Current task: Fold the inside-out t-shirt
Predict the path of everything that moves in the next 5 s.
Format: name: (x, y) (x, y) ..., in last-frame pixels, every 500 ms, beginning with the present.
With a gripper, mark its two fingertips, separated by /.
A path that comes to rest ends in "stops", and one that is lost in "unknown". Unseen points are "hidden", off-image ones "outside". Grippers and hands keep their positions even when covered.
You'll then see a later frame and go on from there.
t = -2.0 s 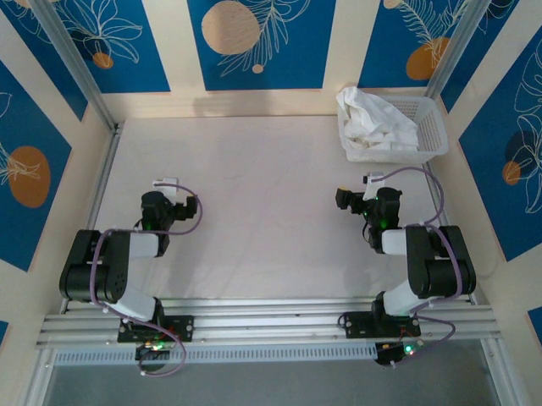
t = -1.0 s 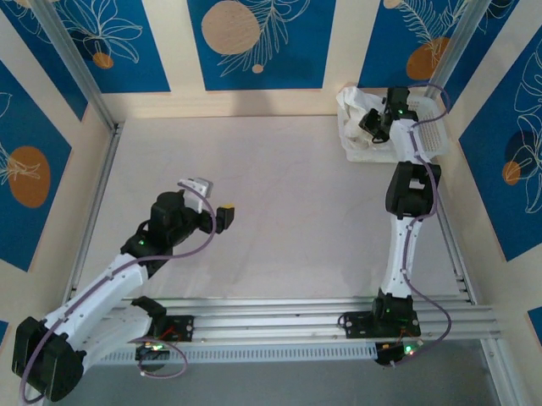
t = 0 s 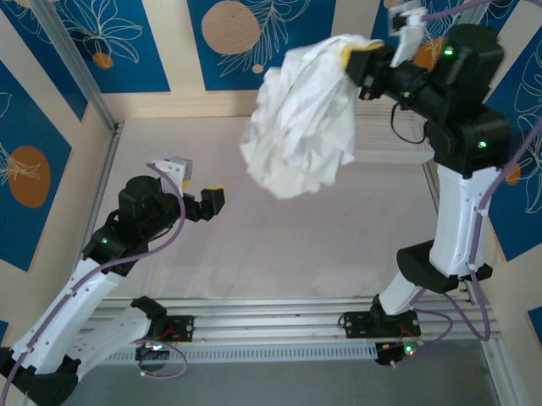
white t-shirt: (303, 117) (281, 189) (268, 232) (267, 232) (265, 230) (254, 217) (284, 207) (337, 235) (341, 240) (340, 240) (327, 230)
robot's left gripper: (192, 178)/(222, 188) (188, 200)/(219, 205) (205, 219)/(223, 218) (218, 228)/(219, 228) (217, 216)/(218, 216) (165, 149)/(166, 149) (96, 129)/(97, 129) (206, 134)/(209, 134) (278, 232)/(290, 234) (295, 215)/(307, 217) (297, 212)/(298, 212)
robot's right gripper: (344, 50)/(347, 49) (345, 143)/(381, 140) (302, 234)/(325, 240) (299, 240)/(299, 240) (299, 246)/(307, 248) (327, 190)/(328, 190) (369, 163)/(369, 163) (344, 192)/(344, 192) (353, 215)/(353, 215) (349, 217)/(349, 217) (349, 217)/(349, 217)

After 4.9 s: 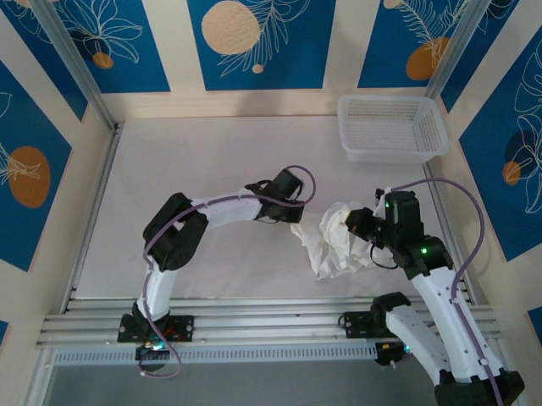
white t-shirt: (340, 239) (274, 191) (261, 228) (258, 248) (257, 253) (253, 241) (250, 232) (247, 225) (245, 217) (247, 222) (247, 222)
robot's left gripper: (297, 215)/(298, 215) (242, 111)/(243, 111) (244, 132)/(244, 132) (170, 212)/(170, 212) (159, 232)/(159, 232) (152, 217)/(152, 216) (115, 147)/(115, 147) (98, 90)/(98, 90) (162, 97)/(178, 96) (188, 124)/(197, 124) (204, 228)/(204, 228)
robot's right gripper: (349, 217)/(349, 217) (344, 206)/(344, 206) (329, 235)/(343, 240) (296, 207)/(312, 208) (271, 207)/(293, 208) (277, 192)/(278, 192) (313, 163)/(314, 163) (345, 89)/(346, 89) (313, 83)/(332, 84) (327, 127)/(344, 126) (297, 223)/(298, 223)

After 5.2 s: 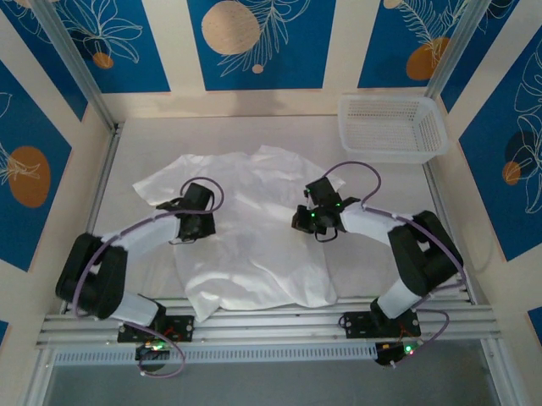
white t-shirt: (247, 222) (246, 209) (246, 196) (246, 194) (246, 194) (245, 192) (244, 190) (244, 189) (244, 188) (245, 185) (246, 183)
robot's left gripper: (204, 229)/(204, 229) (210, 192)/(210, 192) (207, 179)/(207, 179) (215, 202)/(225, 208) (228, 225)/(245, 247) (247, 238)/(261, 263) (263, 237)/(280, 261) (223, 212)/(244, 222) (233, 225)/(239, 228) (248, 209)/(248, 209) (252, 190)/(252, 190)
robot's right gripper: (295, 224)/(295, 224) (291, 203)/(291, 203) (293, 182)/(296, 184) (303, 264)/(315, 269) (300, 269)/(300, 269) (290, 252)/(290, 252) (285, 236)/(285, 236) (304, 220)/(305, 220) (306, 224)/(306, 224) (281, 225)/(287, 225) (254, 216)/(254, 216)

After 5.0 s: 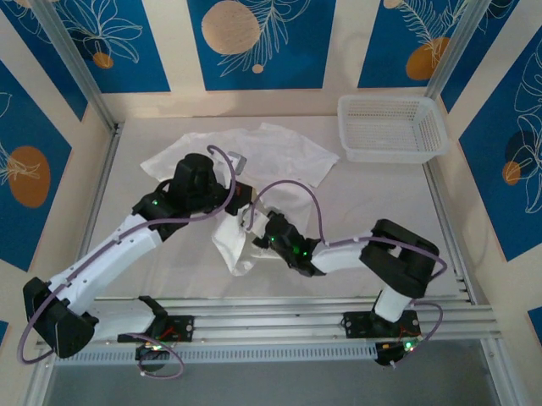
white t-shirt: (246, 183) (253, 181) (258, 176) (258, 184) (255, 181) (252, 173) (246, 178) (244, 182) (241, 186) (238, 196) (253, 217)
robot's left gripper: (252, 189)/(253, 189) (262, 149)/(263, 149) (276, 110)/(277, 110) (288, 108)/(288, 108) (313, 116)/(313, 116) (318, 127)/(319, 127) (337, 125)/(337, 126) (333, 127)/(333, 127) (323, 127)/(323, 128) (275, 139)/(275, 139) (201, 180)/(202, 180)
robot's right gripper: (254, 215)/(255, 215) (261, 181)/(262, 181) (250, 183)/(250, 183) (241, 179)/(242, 179) (237, 202)/(238, 202) (224, 186)/(225, 186) (207, 178)/(207, 178) (219, 213)/(238, 207) (230, 215)/(251, 205) (242, 216)/(243, 216) (262, 183)/(262, 183)

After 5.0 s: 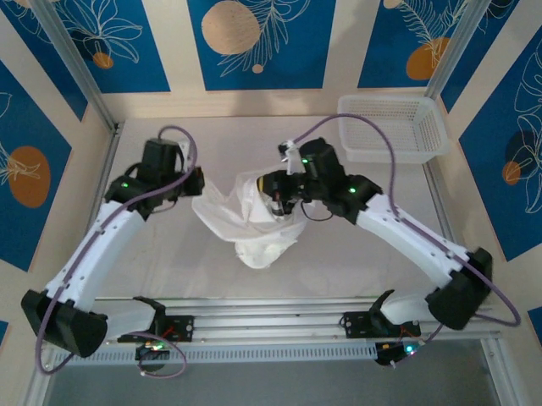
white t-shirt: (253, 217) (266, 227) (261, 223) (251, 227) (243, 228) (241, 230) (247, 233) (253, 237) (257, 239) stops
robot's left gripper: (201, 178)/(201, 178) (215, 193)/(230, 191) (246, 214)/(249, 213) (234, 181)/(234, 181) (238, 190)/(238, 189) (215, 194)/(216, 194) (201, 202)/(216, 197) (227, 217)/(237, 211) (250, 206)/(251, 205) (229, 184)/(230, 184) (215, 227)/(215, 227)
robot's right gripper: (261, 183)/(261, 183) (271, 172)/(272, 172) (277, 162)/(277, 162) (312, 245)/(321, 246) (258, 214)/(273, 204) (256, 212)/(256, 212) (274, 206)/(274, 206) (274, 203)/(274, 203) (270, 203)/(270, 203) (281, 224)/(289, 222) (240, 222)/(255, 211)

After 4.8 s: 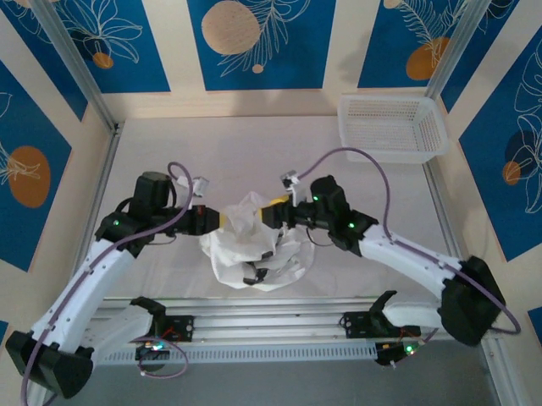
robot's left gripper: (223, 219)/(224, 219) (192, 219)/(193, 219) (190, 213)/(190, 213) (210, 185)/(210, 185) (198, 173)/(209, 172) (214, 229)/(234, 233) (243, 218)/(257, 222) (255, 202)/(255, 202) (252, 200)/(253, 200) (227, 194)/(227, 194) (210, 197)/(221, 194)
robot's right gripper: (259, 211)/(271, 204) (259, 231)/(269, 225) (283, 223)/(298, 219) (201, 234)/(217, 221) (243, 204)/(243, 204) (268, 204)/(268, 204) (268, 210)/(268, 210) (295, 205)/(301, 207) (256, 222)/(269, 213) (257, 223)/(258, 223) (271, 210)/(271, 210)

